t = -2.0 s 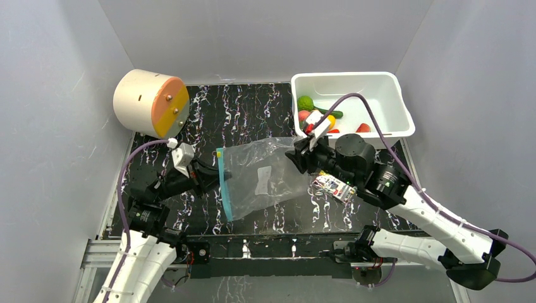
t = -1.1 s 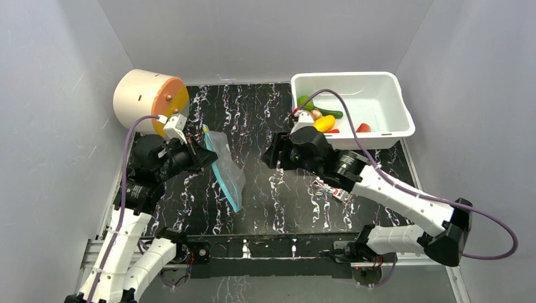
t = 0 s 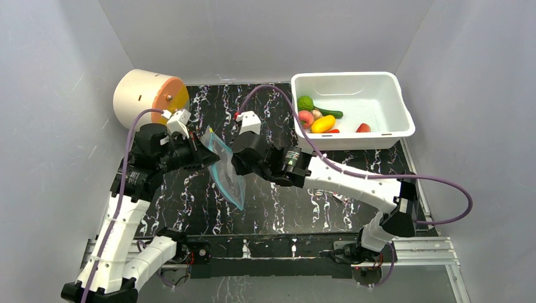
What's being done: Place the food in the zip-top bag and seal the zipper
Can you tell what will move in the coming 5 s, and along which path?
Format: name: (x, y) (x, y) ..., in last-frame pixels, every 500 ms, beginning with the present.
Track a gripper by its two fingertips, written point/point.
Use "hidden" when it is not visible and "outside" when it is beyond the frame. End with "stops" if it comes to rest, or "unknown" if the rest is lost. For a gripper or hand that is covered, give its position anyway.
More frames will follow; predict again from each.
clear zip-top bag with blue zipper: (225, 168) (237, 160) (240, 149) (237, 146) (233, 145) (226, 142) (217, 132) (221, 147) stops
robot's left gripper: (219, 157)/(219, 157) (220, 153)/(220, 153) (223, 144)/(233, 144) (222, 141)/(222, 141) (214, 133)/(214, 133) (214, 136)/(214, 136) (208, 131)/(208, 131) (214, 144)/(214, 144) (218, 149)/(218, 149) stops
robot's right gripper: (232, 162)/(232, 162) (256, 149)/(256, 149) (246, 141)/(246, 141) (247, 139)/(247, 139) (261, 147)/(262, 147) (249, 127)/(264, 123) (279, 97)/(298, 94) (313, 91)/(329, 91) (307, 98)/(321, 99) (301, 98)/(314, 101) (301, 101)/(312, 103)

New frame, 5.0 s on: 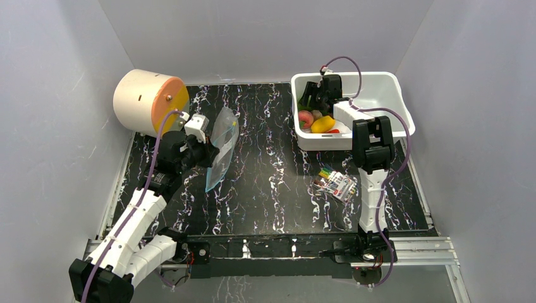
clear zip-top bag with blue zipper: (222, 148) (222, 148) (222, 148) (223, 148) (225, 148) (229, 150) (228, 150) (225, 151) (231, 152) (232, 155) (233, 159)
round green fruit: (306, 104) (312, 105) (305, 109) (274, 120) (238, 146) (229, 149) (234, 149) (239, 152) (221, 172) stops
robot's left gripper: (219, 150)/(219, 150) (219, 150)/(219, 150) (219, 151)/(219, 151) (222, 152)/(222, 152) (227, 147)/(227, 147) (227, 147)/(227, 147) (227, 146)/(227, 146) (230, 146)/(230, 146) (230, 147)/(230, 147) (229, 149)/(229, 149) (229, 153)/(229, 153)
robot's right gripper: (301, 101)/(312, 103) (308, 99)/(320, 101) (309, 104)/(321, 106) (272, 120)/(284, 118) (230, 155)/(239, 150) (228, 148)/(240, 145) (234, 146)/(247, 144) (236, 152)/(250, 150) (234, 151)/(250, 145) (274, 120)/(292, 116) (294, 113)/(313, 112)

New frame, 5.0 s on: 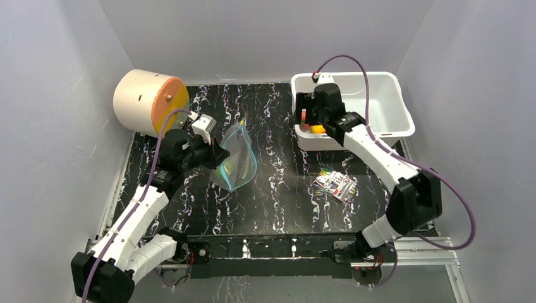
white plastic bin: (352, 110) (352, 110) (343, 109) (331, 108) (323, 108) stops
yellow mango: (323, 124) (323, 125) (319, 128) (315, 132) (312, 133) (312, 131) (312, 131) (312, 131) (313, 131) (316, 133) (318, 133)
red chili pepper: hidden (332, 132) (329, 134) (325, 137) (322, 139) (323, 137) (323, 137) (323, 137) (324, 138) (328, 139) (332, 140)
pink peach: (306, 119) (306, 121) hidden hidden (301, 135) (300, 135) (300, 135) (300, 135) (300, 135) (303, 137) (304, 138)
robot's right gripper: (295, 115)/(313, 114) (286, 109)/(297, 109) (288, 120)/(293, 119) (291, 136)/(295, 133) (292, 141)/(295, 136) (278, 113)/(291, 104) (294, 98)/(310, 98) (302, 106)/(317, 109) (304, 114)/(317, 117) (307, 115)/(312, 117) (305, 112)/(310, 112)

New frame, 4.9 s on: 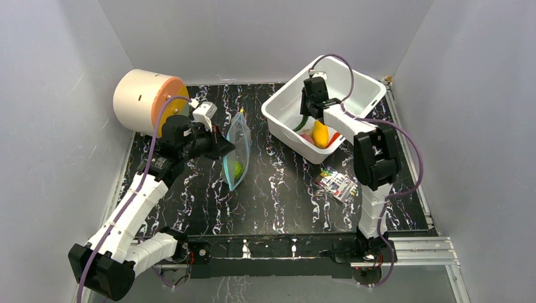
round green fruit: (234, 170) (234, 169) (234, 167) (237, 165) (239, 167) (243, 169) (242, 172) (239, 175) (239, 171) (239, 163) (226, 162)
long green chili pepper: (303, 120) (305, 111) (295, 102) (268, 110) (256, 111) (248, 122) (244, 133) (244, 151) (245, 163) (243, 159) (233, 159)
robot's left gripper: (235, 147)/(235, 147) (234, 149)/(234, 149) (230, 137)/(230, 137) (232, 136)/(232, 136) (236, 141)/(236, 141) (240, 143)/(240, 143) (240, 143)/(240, 143) (237, 144)/(237, 144) (231, 147)/(231, 147) (220, 139)/(220, 139) (217, 138)/(217, 138)
robot's right gripper: (305, 109)/(309, 109) (306, 99)/(310, 99) (293, 87)/(297, 86) (262, 97)/(266, 94) (255, 97)/(258, 93) (242, 115)/(244, 109) (239, 132)/(241, 127) (240, 134)/(246, 125) (243, 131)/(253, 123) (255, 119)/(266, 116) (285, 108)/(298, 109)

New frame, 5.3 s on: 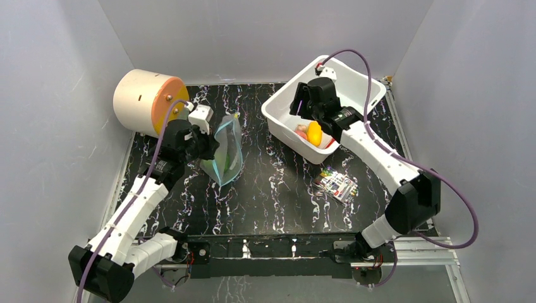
clear zip-top bag with blue zipper: (223, 151) (230, 161) stops
robot's left gripper: (219, 144)/(219, 144) (227, 155)/(227, 155) stops
robot's right gripper: (292, 106)/(305, 108) (308, 106)/(321, 109) (315, 96)/(330, 92) (328, 90)/(342, 94) (332, 94)/(346, 100) (333, 100)/(347, 107) (335, 100)/(347, 106) (323, 102)/(333, 106) (319, 103)/(333, 108) (329, 101)/(343, 109) (328, 105)/(339, 113)

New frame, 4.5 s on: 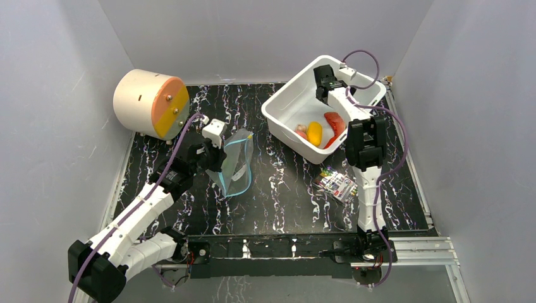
round green fruit: (217, 161) (217, 161) (217, 161) (217, 161) (217, 161) (217, 161) (217, 161) (217, 161) (216, 161) (219, 163) (231, 168)
watermelon slice: (335, 123) (333, 124) (328, 126) (325, 127) (325, 128) (326, 128) (325, 127) (323, 120) (320, 104) (311, 95) (283, 106)
robot's left gripper: (226, 155)/(226, 155) (226, 155)/(226, 155) (226, 155)/(226, 155) (226, 155)/(226, 155) (226, 155)/(226, 155) (227, 156)/(227, 156) (227, 156)/(227, 156) (227, 156)/(227, 156) (227, 156)/(227, 156) (230, 149)/(230, 149) (235, 147)/(235, 147)
robot's right gripper: (329, 99)/(343, 107) (329, 104)/(340, 113) (318, 106)/(327, 111) (313, 98)/(327, 104) (316, 115)/(330, 109) (320, 123)/(331, 115) (319, 120)/(324, 117) (321, 111)/(321, 111) (322, 103)/(322, 103) (322, 84)/(322, 84) (303, 81)/(303, 80)

